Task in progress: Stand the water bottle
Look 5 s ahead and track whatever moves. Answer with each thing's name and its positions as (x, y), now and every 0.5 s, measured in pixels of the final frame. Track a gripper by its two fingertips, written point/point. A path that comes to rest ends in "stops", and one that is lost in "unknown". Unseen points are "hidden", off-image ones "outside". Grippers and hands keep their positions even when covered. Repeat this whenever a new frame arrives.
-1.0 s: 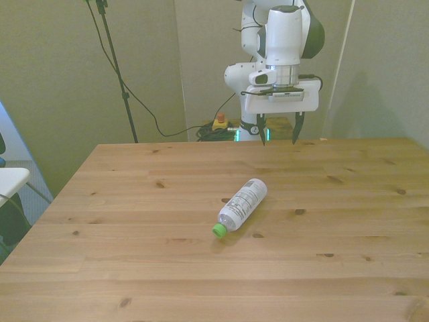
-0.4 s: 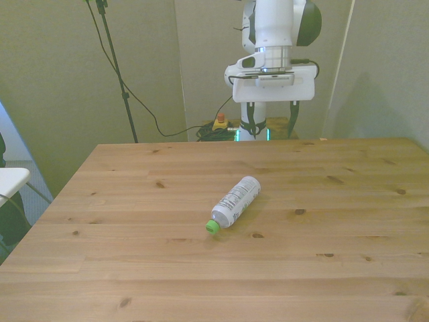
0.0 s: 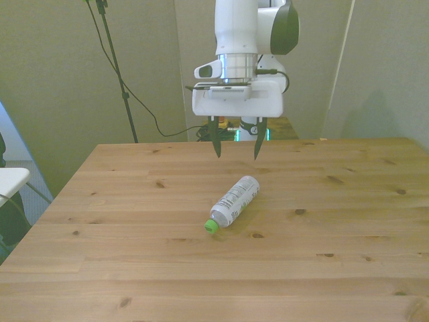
white bottle with green cap: (235, 202) (235, 203) (235, 203) (235, 203) (235, 203) (240, 201) (253, 192) (266, 185) (274, 195) (270, 209) (268, 222)
robot gripper: (219, 158)/(255, 160) (197, 199)/(232, 209) (192, 221)/(225, 231) (202, 227)/(231, 237) (204, 228)/(223, 235) (213, 221)/(228, 227) (231, 191)/(248, 198) (250, 170)/(268, 178) (263, 173)/(280, 182) (258, 186)/(276, 197) (257, 199)/(275, 211)

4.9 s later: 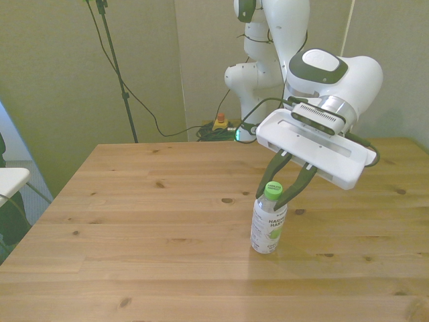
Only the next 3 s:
robot gripper: (257, 199)/(274, 210) (257, 199)/(278, 213) (257, 197)/(282, 214) (254, 186)/(290, 209) (259, 173)/(298, 196) (269, 159)/(306, 176) (275, 150)/(310, 164)

